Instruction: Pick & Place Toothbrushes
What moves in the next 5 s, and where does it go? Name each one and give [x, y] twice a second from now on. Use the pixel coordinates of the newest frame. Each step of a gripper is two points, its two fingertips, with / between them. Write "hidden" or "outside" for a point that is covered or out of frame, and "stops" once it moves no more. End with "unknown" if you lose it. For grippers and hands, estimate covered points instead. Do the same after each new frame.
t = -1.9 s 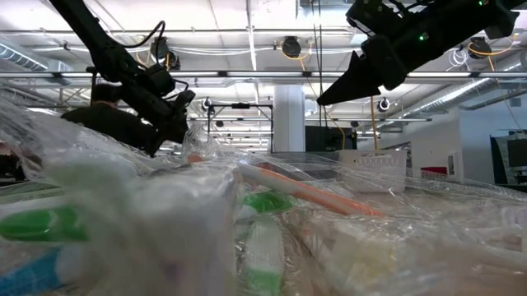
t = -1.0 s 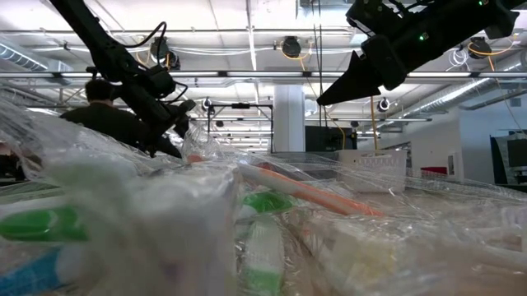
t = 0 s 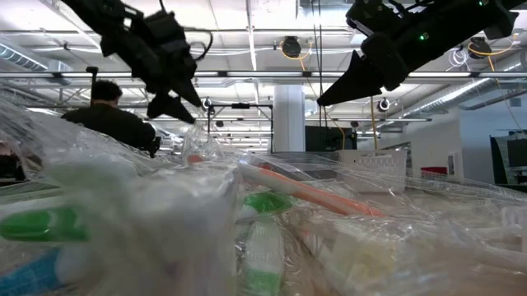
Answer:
orange wrapped toothbrush: [338, 203] [338, 203] [338, 203] [338, 203] [338, 203] [338, 203] [340, 200] [350, 105] [334, 45] [284, 54] [265, 44]
robot's left gripper: [194, 122]/[200, 106] [192, 96]/[191, 76] [182, 40]/[168, 5] [184, 32]/outside [185, 31]/outside [185, 32]/outside [185, 31]/outside [187, 28]/outside outside outside [231, 14]/[228, 10]
robot's right gripper: [320, 103]/[324, 102] [322, 101]/[322, 105] [335, 71]/[325, 85] [369, 43]/[343, 73] [397, 85]/[349, 126] [424, 165]/[365, 189] [405, 194]/[388, 199] [385, 92]/[385, 93] [325, 39]/[325, 39] [286, 58]/[286, 58] [266, 43]/[266, 43]

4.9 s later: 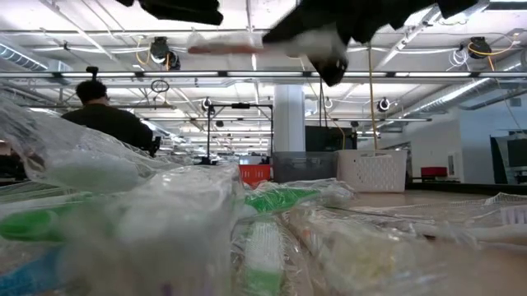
orange wrapped toothbrush: [265, 46] [264, 36] [263, 26] [249, 21] [244, 23] [238, 25] [232, 27] [231, 34] [239, 50] [260, 79] [298, 68]
robot's left gripper: [224, 18]/[220, 6] [250, 15]/[243, 35] [250, 27]/[242, 53] [246, 44]/[245, 46] [245, 48]/[245, 49] [245, 49]/[244, 50] [243, 50]/[242, 50] [240, 53]/[240, 54] [247, 70]/[248, 71] [257, 102]/[257, 102] [318, 85]/[319, 84]
robot's right gripper: [267, 42]/[267, 42] [267, 37]/[267, 37] [271, 12]/[271, 12] [271, 14]/[271, 14] [272, 14]/[272, 17] outside/[267, 25] outside outside [360, 4]/[349, 28] [390, 22]/[376, 44] [383, 20]/[372, 38]

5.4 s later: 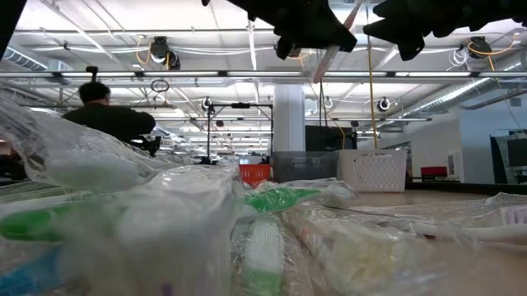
orange wrapped toothbrush: [339, 38] [348, 19] [348, 16] [348, 21] [356, 37] [360, 66] [369, 86] [373, 107] [374, 129] [372, 146] [367, 159]
robot's left gripper: [352, 45]/[352, 45] [363, 25]/[363, 24] [363, 23]/[365, 21] [361, 30]/[363, 25] [334, 68]/[344, 61] [316, 87]/[325, 83] [315, 88]/[325, 83] [317, 86]/[327, 80] stops
robot's right gripper: [374, 13]/[365, 29] [364, 0]/[359, 15] outside/[349, 1] [345, 1]/[345, 2] [351, 16]/[351, 17] [354, 59]/[354, 60] [362, 79]/[363, 79] [367, 107]/[368, 107] [367, 126]/[368, 126] [368, 149]/[368, 149] [364, 154]/[367, 154]

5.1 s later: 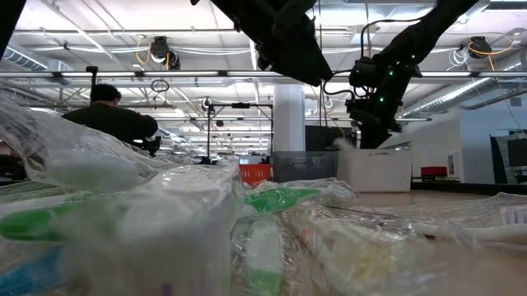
orange wrapped toothbrush: [366, 162] [371, 173] [371, 174] [371, 174] [371, 174] [371, 174] [371, 174] [371, 174] [371, 174] hidden hidden
purple wrapped toothbrush: [169, 220] [169, 220] [169, 220] [169, 220] [169, 220] [169, 220] [169, 220] [169, 220] [169, 220] [173, 221] [142, 194]
robot's left gripper: [318, 84]/[329, 78] [315, 87]/[325, 82] [315, 87]/[320, 76] [285, 97]/[286, 83] [233, 100]/[230, 85] [198, 76]/[189, 54] [183, 55]/[172, 28] [191, 52]/[183, 25] [192, 51]/[184, 24] [194, 50]/[188, 24] [196, 49]/[190, 24]
robot's right gripper: [362, 153]/[365, 153] [357, 144]/[362, 145] [346, 115]/[350, 117] [338, 102]/[340, 106] [352, 77]/[349, 87] [400, 45]/[384, 67] [426, 99]/[400, 122] [383, 169]/[363, 177] [361, 179]/[346, 179] [358, 180]/[343, 180] [343, 198]/[335, 197]

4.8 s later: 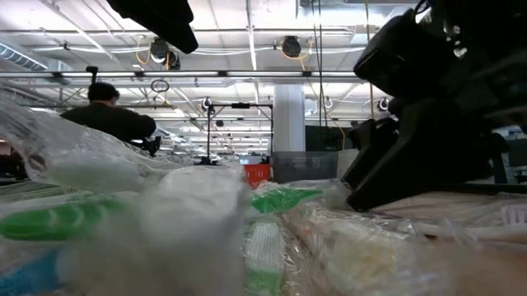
green wrapped toothbrush: [177, 209] [179, 187] [201, 114] [240, 30] [267, 13] [279, 9] [281, 15] [292, 1] hidden hidden hidden
purple wrapped toothbrush: [176, 222] [115, 160] [159, 125] [171, 157] [164, 192] stops
robot's left gripper: [196, 49]/[190, 24] [196, 49]/[190, 23] [200, 45]/[196, 16] [235, 38]/[242, 2] [244, 53]/[252, 9] [248, 67]/[250, 57] [257, 65]/[257, 64] [260, 54]/[260, 54] outside outside outside
robot's right gripper: [349, 199]/[335, 198] [341, 197]/[340, 197] [357, 120]/[357, 120] [371, 60]/[371, 60] [368, 54]/[368, 54] [375, 50]/[375, 50] [377, 43]/[376, 44] outside/[387, 2] outside outside outside

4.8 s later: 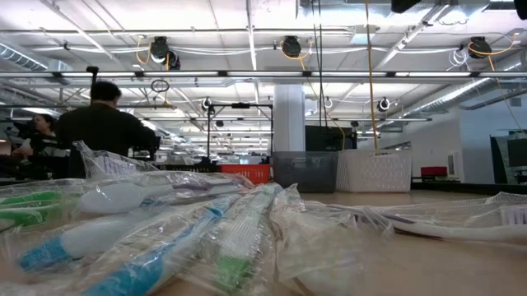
green wrapped toothbrush: hidden hidden hidden hidden [346, 13] [340, 33] [330, 72] [315, 102] [303, 123] [297, 136] [296, 143]
robot's left gripper: outside outside outside [360, 15]/[366, 9] [323, 66]/[342, 59] [270, 91]/[283, 88] [272, 87]/[285, 83] [275, 89]/[288, 87] [275, 90]/[289, 87] [279, 88]/[292, 86] [279, 88]/[292, 86]
robot's right gripper: outside outside outside outside outside [338, 21]/[338, 22] [325, 72]/[325, 73] [308, 98]/[309, 99] [298, 117]/[299, 118] [293, 132]/[293, 133] [292, 134]/[294, 138]

